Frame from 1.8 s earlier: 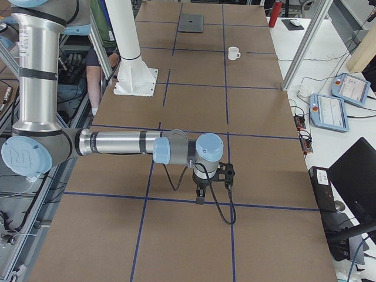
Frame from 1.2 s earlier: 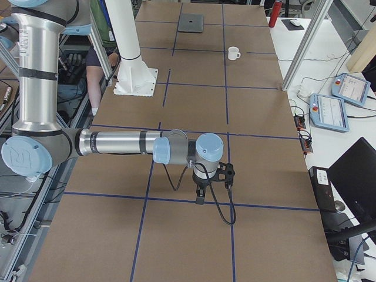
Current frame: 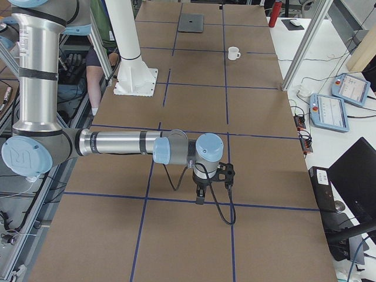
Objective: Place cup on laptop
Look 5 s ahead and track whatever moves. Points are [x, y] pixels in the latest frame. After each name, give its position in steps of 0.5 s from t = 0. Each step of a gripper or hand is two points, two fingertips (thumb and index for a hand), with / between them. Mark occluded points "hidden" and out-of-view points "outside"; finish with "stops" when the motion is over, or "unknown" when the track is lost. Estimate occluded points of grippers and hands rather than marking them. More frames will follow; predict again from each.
white mug: [234, 53] [234, 53] [234, 53] [234, 53] [234, 53] [233, 53] [233, 53] [234, 52] [234, 51] [228, 41] [219, 27]
human hand: [110, 63]/[113, 65] [110, 63]/[113, 65] [110, 63]/[113, 65] [110, 62]/[113, 65] [110, 62]/[113, 63] [110, 61]/[112, 63] [110, 60]/[112, 63] [109, 58]/[111, 61] [109, 56]/[110, 59] stops
robot's left gripper: [223, 11]/[220, 15] [230, 23]/[228, 28] [239, 33]/[239, 39] [241, 44]/[241, 50] [240, 49]/[240, 55] [238, 51]/[238, 58] [238, 54]/[237, 59] [237, 56]/[237, 58] [239, 55]/[239, 56] [243, 43]/[242, 44] [234, 26]/[234, 27]

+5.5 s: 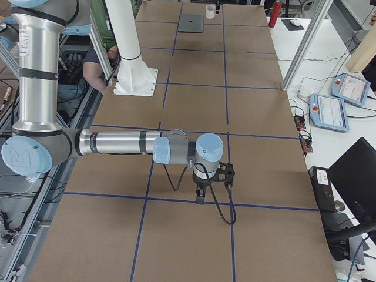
white mug: [210, 12] [200, 9] [196, 11] [195, 13] [195, 14] [194, 15] stops
robot's left gripper: [216, 14]/[216, 15] [204, 10]/[204, 11] [201, 14]/[201, 15] [200, 15]/[200, 16] [200, 15]/[200, 16] [199, 16]/[199, 17] [198, 18]/[198, 19] [198, 16]/[199, 20] [200, 15]/[200, 19] [203, 8]/[202, 12] outside/[204, 2]

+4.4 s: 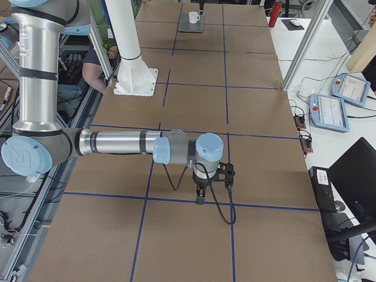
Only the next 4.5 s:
robot's left gripper: [202, 10]/[201, 14] outside/[204, 3] outside outside outside outside stops

